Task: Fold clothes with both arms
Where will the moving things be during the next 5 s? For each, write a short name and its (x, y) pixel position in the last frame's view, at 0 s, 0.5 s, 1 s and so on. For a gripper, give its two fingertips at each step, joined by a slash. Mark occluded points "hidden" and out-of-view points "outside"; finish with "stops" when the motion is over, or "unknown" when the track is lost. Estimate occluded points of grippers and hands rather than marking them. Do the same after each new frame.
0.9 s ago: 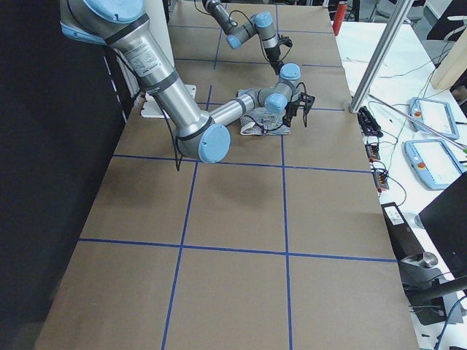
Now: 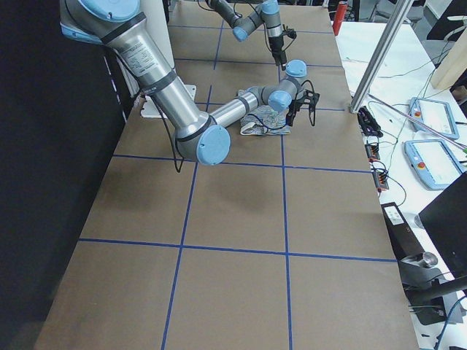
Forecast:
robot's left gripper: (278, 63)/(283, 68) (278, 53)/(282, 57) (278, 51)/(282, 56) (278, 51)/(282, 55) (278, 50)/(282, 54) (278, 49)/(282, 53) (283, 41)/(286, 46) (290, 9)/(289, 17) outside outside outside
robot's right gripper: (292, 109)/(286, 123) (268, 106)/(267, 116) (266, 115)/(267, 123) (269, 122)/(272, 129) (287, 133)/(291, 140) (302, 133)/(308, 144) (299, 131)/(303, 147) (290, 163)/(295, 183) (259, 209)/(264, 233) (249, 219)/(251, 245) (243, 225)/(244, 251)

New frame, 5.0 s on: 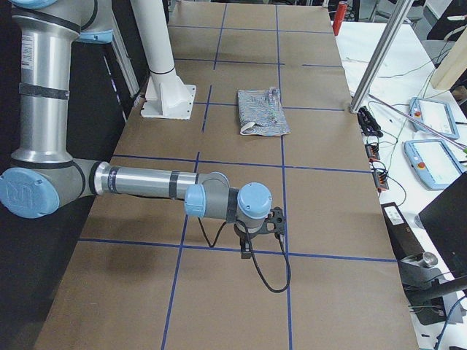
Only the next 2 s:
robot's right gripper: (243, 225)/(244, 251) (243, 227)/(244, 254) (248, 222)/(247, 248) (251, 219)/(249, 245) (253, 217)/(249, 243)

